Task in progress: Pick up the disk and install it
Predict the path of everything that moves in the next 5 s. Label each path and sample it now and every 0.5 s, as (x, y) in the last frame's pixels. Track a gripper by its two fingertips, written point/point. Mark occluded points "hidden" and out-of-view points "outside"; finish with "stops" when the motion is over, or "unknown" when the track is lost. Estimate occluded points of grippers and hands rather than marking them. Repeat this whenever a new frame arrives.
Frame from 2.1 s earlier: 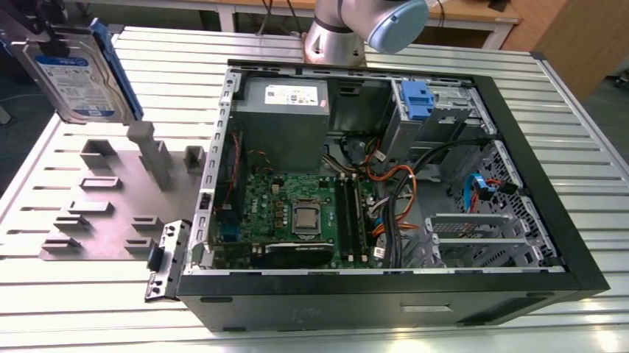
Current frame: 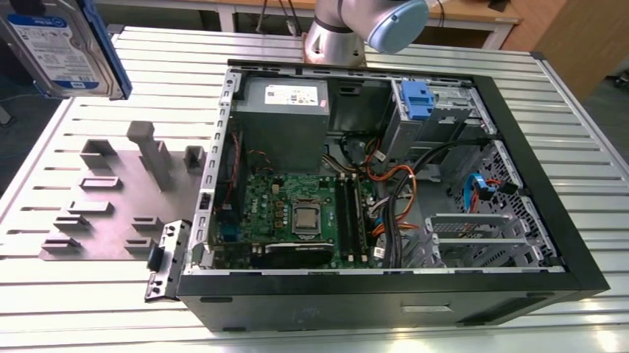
hard disk in blue caddy: (65, 45) (62, 38) (60, 34) (59, 32) (59, 31) (61, 30) (66, 31) (72, 31) (79, 32) (86, 32) (93, 32)
gripper: (47, 9)/(37, 21) outside/(31, 11) outside/(26, 3) outside/(26, 2) outside/(26, 2) outside/(30, 3) outside/(36, 3) outside/(43, 3) outside/(52, 4) outside/(60, 4) outside/(69, 5)

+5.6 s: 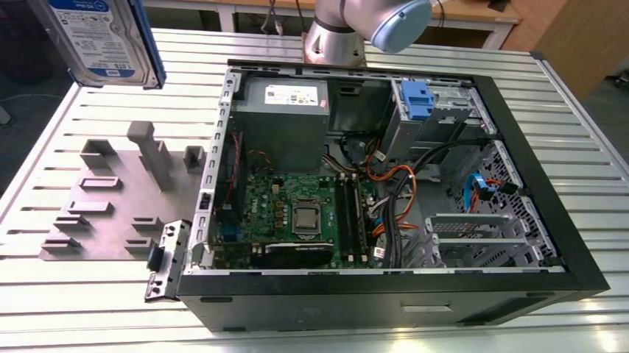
hard disk in blue caddy: (101, 32) (103, 32) (105, 32) (107, 32) (109, 32) (111, 30) (114, 29) (116, 27) (118, 25) (118, 21) (119, 20)
gripper: outside/(79, 5) outside/(81, 5) outside/(81, 5) outside/(82, 5) outside/(87, 5) outside/(94, 6) outside/(102, 6) outside/(102, 5) outside outside outside

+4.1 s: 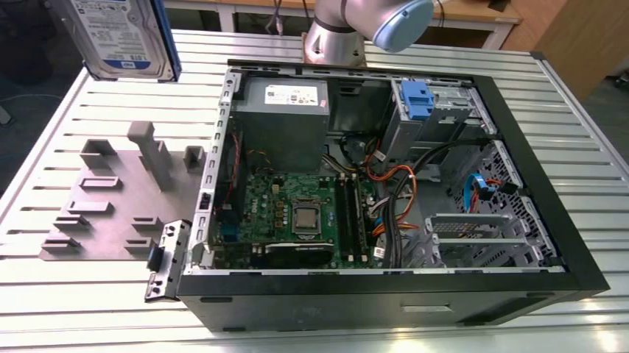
hard disk in blue caddy: (119, 24) (118, 20) (120, 20) (125, 20) (136, 20) (149, 21) (164, 22) (180, 22) (195, 23) (210, 24) (224, 24)

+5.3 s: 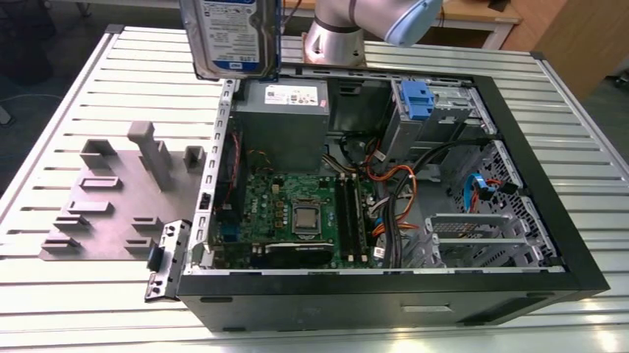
hard disk in blue caddy: (233, 24) (246, 25) (260, 25) (275, 26) (290, 27) (306, 28) (320, 28) (334, 29) (348, 30) (360, 30) (369, 31)
gripper: outside outside outside outside outside outside outside/(322, 0) outside/(337, 1) outside/(353, 2) outside/(368, 3) outside/(381, 4)

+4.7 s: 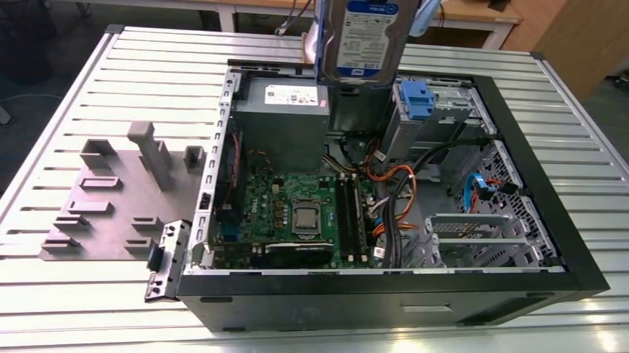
hard disk in blue caddy: (366, 30) (372, 31) (378, 32) (384, 32) (385, 33) (386, 34) (387, 38) (389, 43) (391, 49) (394, 57) (397, 66)
gripper: outside/(373, 3) outside/(387, 4) outside/(393, 5) outside/(393, 5) outside/(393, 5) outside/(394, 7) outside/(396, 10) (394, 4)/(398, 16) (396, 10)/(400, 22) (399, 17)/(404, 30) (402, 25)/(407, 39)

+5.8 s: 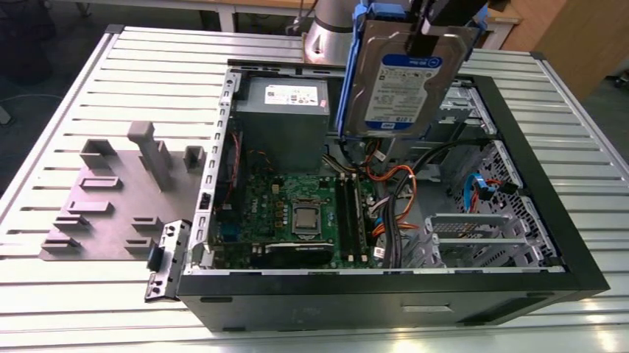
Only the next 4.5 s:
hard disk in blue caddy: (402, 79) (406, 91) (410, 102) (414, 114) (419, 126) (423, 139) (426, 149) (429, 157) (434, 157) (439, 158)
gripper: (408, 40)/(414, 55) (412, 50)/(419, 66) (417, 61)/(424, 78) (422, 72)/(429, 91) (427, 85)/(435, 105) (432, 98)/(440, 120) (436, 106)/(444, 129) (438, 113)/(448, 137) (439, 113)/(448, 137) (446, 114)/(456, 138)

